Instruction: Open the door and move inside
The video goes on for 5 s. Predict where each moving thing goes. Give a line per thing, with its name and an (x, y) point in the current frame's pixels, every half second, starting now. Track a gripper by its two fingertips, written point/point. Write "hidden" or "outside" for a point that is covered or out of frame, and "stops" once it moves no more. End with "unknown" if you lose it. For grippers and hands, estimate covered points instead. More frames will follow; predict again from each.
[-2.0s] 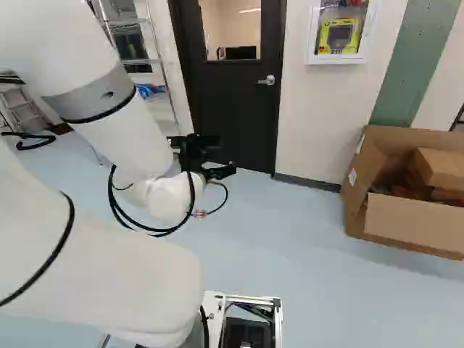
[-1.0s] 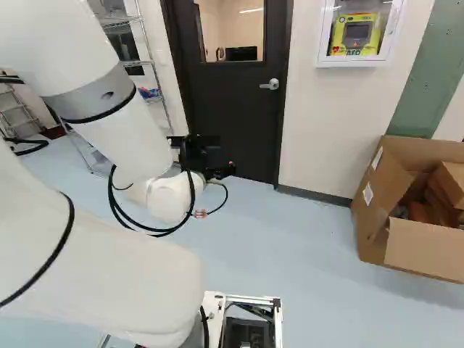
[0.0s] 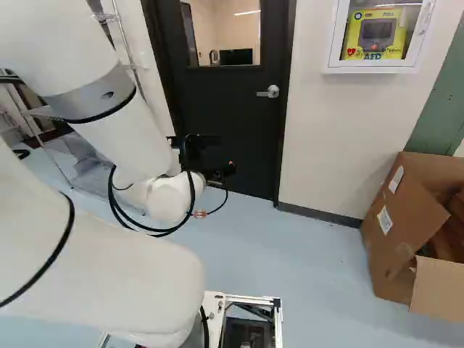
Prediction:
black door with window: (227, 94) (225, 99) (214, 102) (197, 105) (191, 107) (189, 110) stops
black robot gripper: (221, 156)/(225, 156) (221, 156)/(225, 156) (221, 156)/(225, 156) (221, 156)/(225, 156) (221, 156)/(225, 156) (221, 156)/(225, 156) (221, 156)/(225, 156) (222, 156)/(226, 156) (222, 148)/(227, 148) (223, 138)/(227, 138) (223, 128)/(227, 128)

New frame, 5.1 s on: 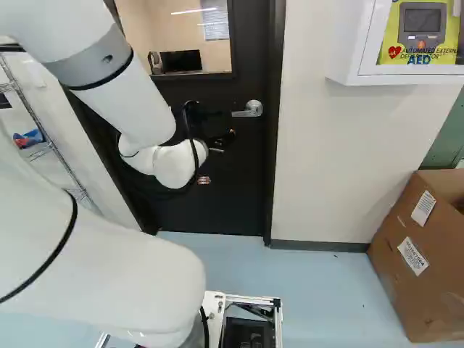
black robot gripper: (223, 126)/(228, 126) (223, 116)/(228, 116) (225, 106)/(229, 106) (228, 98)/(232, 98) (232, 95)/(236, 95) (234, 99)/(239, 99) (235, 107)/(240, 107) (237, 115)/(241, 115) (238, 122)/(242, 122) (239, 129)/(243, 129) (240, 132)/(244, 132)

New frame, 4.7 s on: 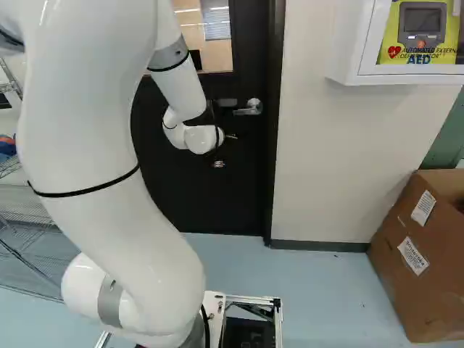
black door with window: (188, 111) (188, 111) (188, 111) (188, 110) (188, 108) (188, 107) (186, 106) (184, 105) (181, 103) stops
black robot gripper: (239, 131)/(244, 131) (240, 132)/(245, 133) (241, 133)/(246, 134) (243, 132)/(246, 133) (244, 130)/(247, 131) (241, 128)/(245, 129) (232, 125)/(236, 126) (227, 124)/(231, 125) (223, 124)/(226, 125) (218, 123)/(222, 124) (218, 125)/(222, 126)

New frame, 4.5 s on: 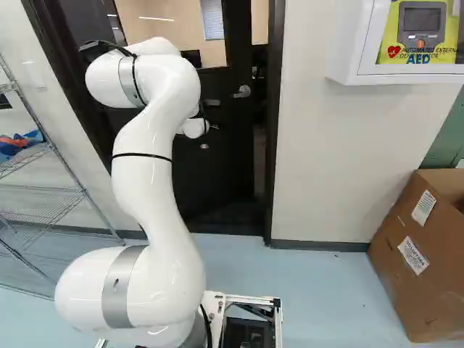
black robot gripper: (218, 123)/(222, 124) (218, 125)/(222, 126) (219, 126)/(222, 127) (219, 128)/(223, 128) (219, 128)/(223, 128) (218, 128)/(223, 128) (220, 129)/(224, 129) (225, 132)/(229, 132) (231, 136)/(235, 136) stops

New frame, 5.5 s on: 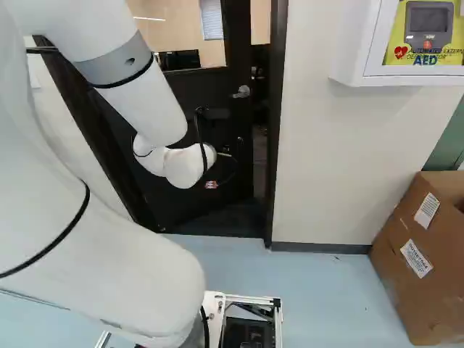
black door with window: (179, 103) (179, 105) (179, 107) (180, 109) (182, 112) (183, 115) (185, 118) stops

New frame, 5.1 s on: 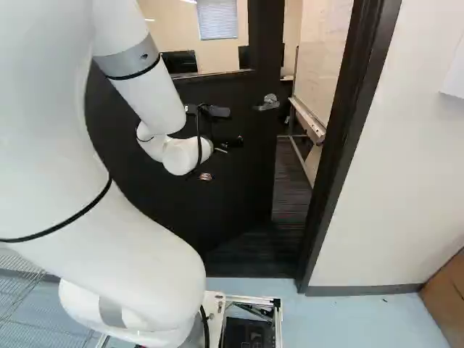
black door with window: (186, 120) (186, 120) (186, 120) (182, 118) (176, 116) (170, 115) (163, 113) (156, 112) (149, 111) (142, 110) (134, 109)
black robot gripper: (234, 134)/(239, 136) (231, 132)/(235, 133) (223, 130)/(228, 130) (217, 128)/(221, 128) (210, 126)/(215, 127) (204, 125)/(208, 125) (196, 123)/(200, 124) (187, 121)/(191, 122) (177, 120)/(182, 121) (168, 120)/(172, 120) (159, 119)/(163, 119)

